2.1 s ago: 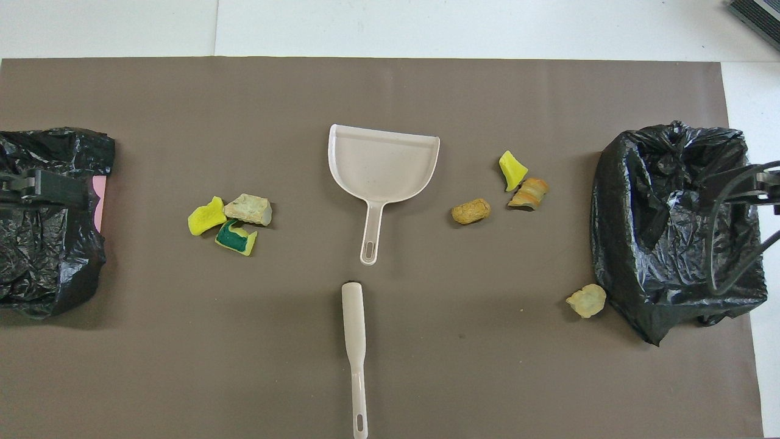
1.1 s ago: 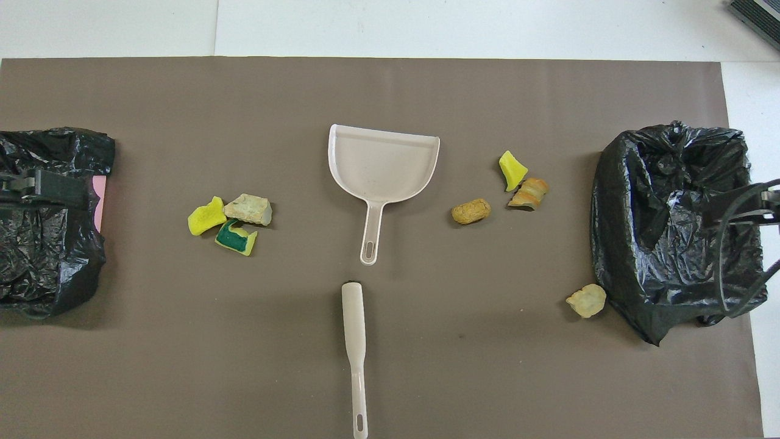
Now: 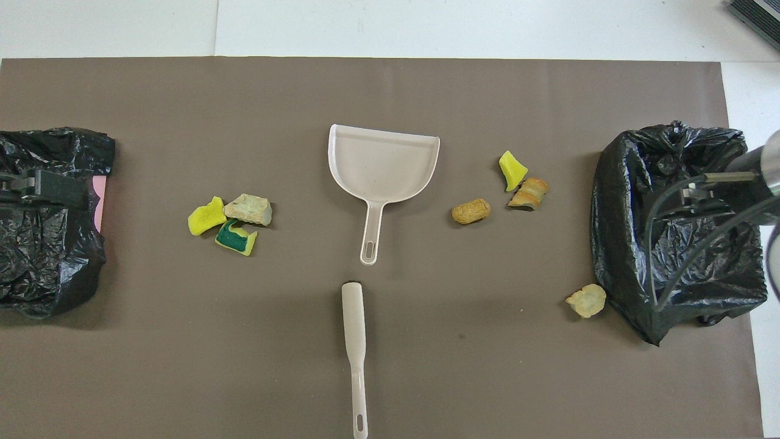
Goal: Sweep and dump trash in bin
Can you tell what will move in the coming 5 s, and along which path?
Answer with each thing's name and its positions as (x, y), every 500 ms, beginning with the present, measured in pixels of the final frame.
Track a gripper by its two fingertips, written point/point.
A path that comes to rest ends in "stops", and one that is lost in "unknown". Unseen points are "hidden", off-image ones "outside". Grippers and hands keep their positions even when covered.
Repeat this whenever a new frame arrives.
beige dustpan: (381, 172) (381, 172) (381, 172) (381, 172) (381, 172) (381, 172) (381, 174) (393, 157) (401, 152) (405, 159) (412, 187)
robot's left gripper: (80, 202)/(7, 210) (80, 202)/(7, 210) (80, 202)/(7, 210) (80, 202)/(7, 210) (80, 202)/(7, 210) (80, 205)/(8, 213) (90, 192)/(19, 199) (143, 210)/(78, 212) (229, 284)/(169, 276) (302, 322)/(245, 319) (358, 366)/(308, 363)
robot's right gripper: (699, 213)/(633, 213) (571, 201)/(516, 195) (480, 202)/(430, 193) (414, 217)/(368, 206) (391, 228)/(349, 220) (390, 232)/(355, 225) (387, 229)/(370, 226) (396, 213)/(381, 212) (429, 214)/(413, 216) (464, 201)/(451, 211) (485, 197)/(481, 213)

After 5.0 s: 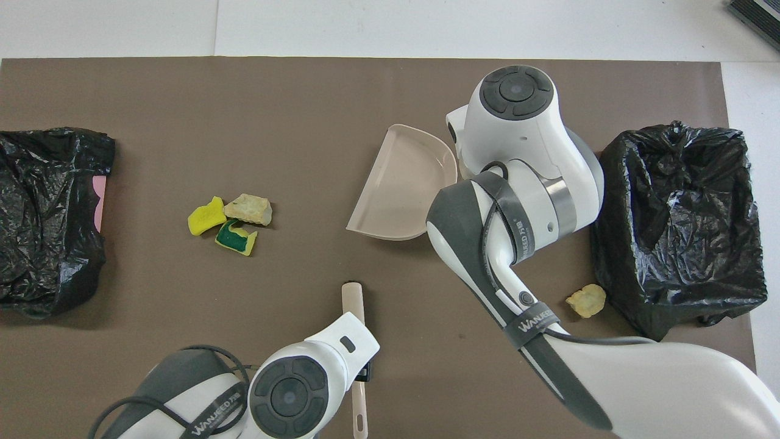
beige dustpan: (411, 185) (426, 212) (430, 218) (431, 222) (430, 225) (413, 229) (384, 237) stops
beige hand brush: (356, 352) (356, 352) (356, 352) (334, 341) (294, 320) (226, 279) (148, 226) (180, 234) (222, 242) (294, 264) (338, 269)
yellow sponge piece: (206, 217) (206, 217) (206, 217) (206, 217) (206, 217) (206, 217) (206, 217) (213, 217) (250, 218) (327, 241) (374, 247)
green and yellow sponge piece: (236, 238) (236, 238) (236, 238) (236, 238) (236, 238) (236, 238) (236, 238) (241, 238) (267, 244) (320, 271) (360, 276)
pale beige chunk: (249, 209) (249, 209) (249, 209) (249, 209) (249, 209) (249, 209) (249, 209) (253, 207) (280, 202) (332, 202) (354, 194)
robot's left gripper: (357, 365)/(306, 363) (379, 379)/(332, 377) (369, 381)/(341, 380) (352, 376)/(340, 375) (270, 331)/(256, 331) (170, 275)/(155, 274) (149, 254)/(135, 253) (199, 259)/(186, 258) (258, 276)/(246, 275) (330, 298)/(318, 296) (356, 298)/(344, 297)
robot's right gripper: (484, 198)/(479, 213) (492, 198)/(492, 214) (497, 201)/(499, 216) (498, 204)/(500, 220) (493, 205)/(494, 220) (445, 229)/(444, 244) stops

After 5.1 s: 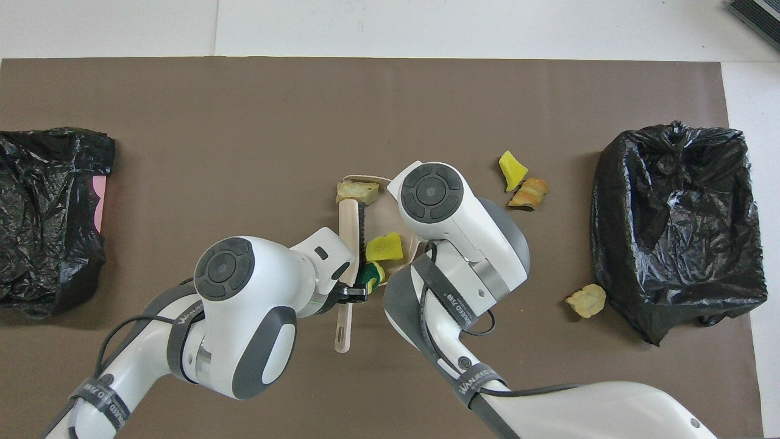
beige dustpan: (385, 233) (385, 233) (385, 233) (385, 233) (387, 232) (389, 229) (390, 217) (394, 210) (404, 193) (439, 184) (478, 177)
beige hand brush: (347, 270) (322, 242) (303, 232) (314, 247) (337, 261) (344, 260) (344, 250) (330, 278) (321, 333) (339, 344) (361, 347)
yellow sponge piece: (384, 248) (374, 238) (373, 238) (377, 237) (391, 238) (398, 239) (396, 232) (397, 227) (413, 211) (449, 203) (488, 197)
green and yellow sponge piece: (369, 276) (344, 255) (329, 242) (339, 237) (361, 243) (374, 245) (361, 238) (352, 226) (363, 210) (399, 202) (439, 196)
pale beige chunk: (357, 191) (351, 202) (353, 199) (354, 198) (368, 199) (377, 197) (379, 187) (381, 179) (395, 163) (429, 154) (466, 147)
robot's left gripper: (352, 289)/(340, 289) (327, 261)/(315, 263) (301, 253)/(290, 254) (315, 272)/(303, 272) (345, 289)/(333, 288) (353, 280)/(341, 281) (354, 275)/(340, 276) (331, 322)/(316, 322) (328, 366)/(314, 367) (366, 378)/(352, 380) (375, 372)/(362, 374)
robot's right gripper: (445, 225)/(444, 240) (445, 225)/(444, 240) (445, 225)/(444, 241) (445, 225)/(444, 240) (446, 225)/(445, 240) (456, 222)/(455, 237) (448, 217)/(446, 231) (453, 209)/(450, 224) (468, 195)/(466, 209) (506, 184)/(504, 199) (556, 177)/(555, 192)

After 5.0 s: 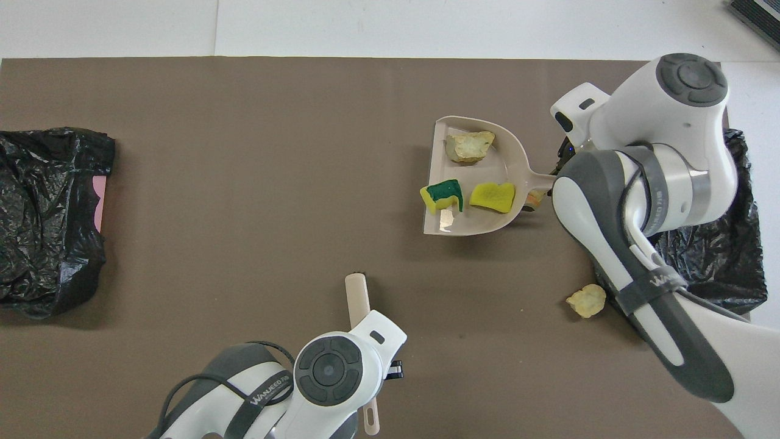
beige dustpan: (481, 177) (521, 177) (568, 180) (647, 194) (729, 216) (764, 233) (770, 239) (777, 240) (778, 240) (776, 237) (730, 232)
yellow sponge piece: (492, 196) (532, 196) (579, 199) (660, 210) (738, 229) (757, 244) (750, 248) (737, 253) (726, 256) (714, 254) hidden
green and yellow sponge piece: (442, 195) (482, 196) (530, 200) (608, 213) (686, 233) (709, 249) (701, 256) stops
pale beige chunk: (469, 146) (507, 146) (550, 148) (624, 159) (703, 179) (722, 194) (696, 198) (686, 199) (686, 199) (686, 199) hidden
robot's left gripper: (375, 372)/(362, 374) (378, 366)/(365, 368) (382, 364)/(364, 367) (375, 321)/(331, 334) (309, 265)/(264, 279) (232, 241)/(184, 248) (152, 238)/(100, 241) (100, 230)/(36, 232) (57, 231)/outside (61, 235)/outside (63, 231)/outside
robot's right gripper: (561, 176)/(560, 192) (629, 178)/(629, 193) (701, 174)/(703, 191) outside outside outside outside outside outside outside outside

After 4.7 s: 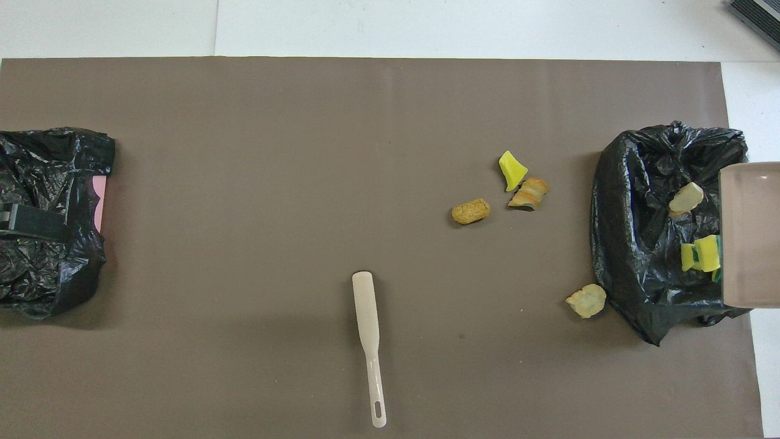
beige dustpan: (775, 235) (706, 230) (597, 207) (497, 181) (451, 169) (394, 163) (382, 173) stops
yellow sponge piece: (709, 254) hidden hidden (673, 251) stops
robot's left gripper: (61, 235)/outside (64, 231)/outside (67, 234)/outside (68, 235)/outside (69, 234)/outside (69, 235)/outside (69, 235)/outside (70, 214)/outside (148, 160)/(83, 159) (284, 163)/(229, 165) (374, 194)/(326, 196)
robot's right gripper: outside (751, 234)/(747, 253) (636, 224)/(629, 240) (535, 215)/(524, 227) (457, 215)/(442, 222) (401, 222)/(386, 222) (381, 228)/(358, 226) (397, 240)/(349, 236) (416, 293)/(363, 293) (408, 356)/(359, 358) (398, 364)/(354, 368)

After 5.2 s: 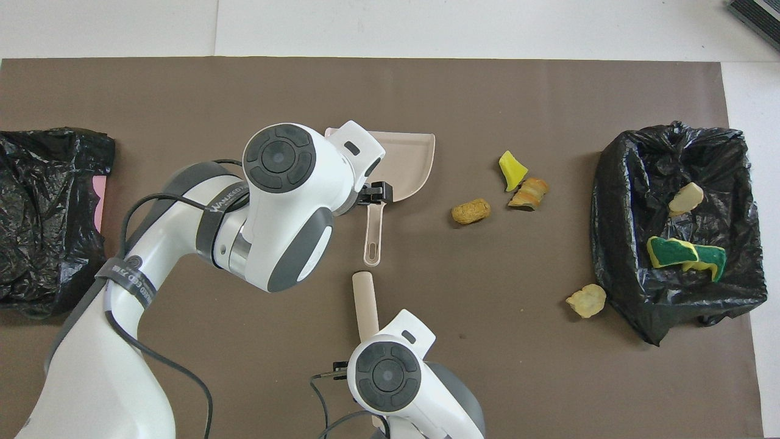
beige dustpan: (379, 174) (379, 174) (379, 174) (375, 171) (347, 150) (332, 169) (327, 196) (328, 206) stops
beige hand brush: (369, 343) (370, 343) (372, 343) (394, 339) hidden hidden hidden (567, 348) (535, 312) hidden (586, 338)
yellowish bread lump: (586, 300) (586, 300) (586, 300) (586, 300) hidden hidden hidden (576, 289) (564, 271) hidden (561, 272)
robot's left gripper: (379, 209)/(332, 211) (392, 232)/(347, 233) (393, 235)/(352, 236) (377, 231)/(363, 230) (312, 211)/(298, 204) (260, 218)/(250, 206) (261, 243)/(254, 229) stops
robot's right gripper: (392, 365)/(355, 369) (382, 366)/(362, 368) (385, 367)/(372, 368) (442, 355)/(429, 353) (517, 346)/(503, 342) (568, 371)/(554, 365) (596, 408)/(582, 402) (569, 382)/(556, 377) (520, 324)/(507, 320) (545, 333)/(531, 329) (588, 363)/(574, 358)

